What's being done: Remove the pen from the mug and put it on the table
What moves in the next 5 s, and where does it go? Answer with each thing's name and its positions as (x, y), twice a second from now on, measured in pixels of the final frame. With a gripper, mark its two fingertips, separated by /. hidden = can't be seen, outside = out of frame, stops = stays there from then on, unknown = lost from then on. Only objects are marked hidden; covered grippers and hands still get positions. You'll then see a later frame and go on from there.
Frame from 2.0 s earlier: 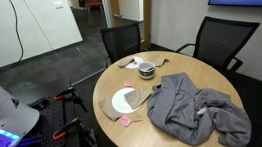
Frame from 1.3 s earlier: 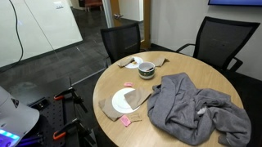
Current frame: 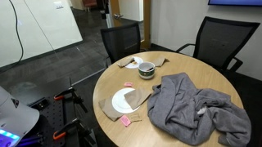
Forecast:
gripper: (105, 18)/(108, 13) (121, 25)/(123, 19) (130, 33)/(132, 27) (131, 42)/(134, 36) (134, 53)/(137, 47) (137, 61)/(140, 54) (140, 64)/(144, 57) (141, 64)/(144, 57) (143, 65)/(146, 58) (145, 67)/(148, 61) (148, 70)/(150, 65)

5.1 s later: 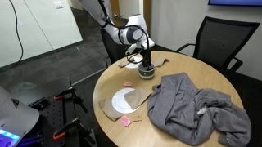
orange and black pen: (148, 71) (148, 71) (149, 69) (149, 63) (147, 54) (137, 48) (125, 51) (117, 56) (114, 61) (114, 66) (114, 71)
gripper: (149, 70)/(150, 65) (150, 70)/(151, 67) (151, 69)/(151, 68) (151, 63)/(151, 62) (150, 54)/(150, 53) (140, 47)/(140, 47) (129, 49)/(128, 49) (120, 55)/(119, 54) (116, 61)/(115, 60) (114, 68)/(113, 67) (115, 71)/(114, 71)

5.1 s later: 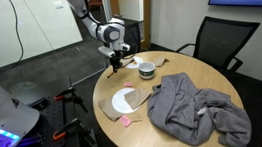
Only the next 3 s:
orange and black pen: (114, 72) (115, 75) (116, 78) stops
gripper: (116, 72)/(115, 71) (118, 74)/(116, 74) (121, 74)/(116, 71) (123, 67)/(117, 63) (122, 58)/(116, 54) (121, 54)/(114, 49) (120, 54)/(114, 50)

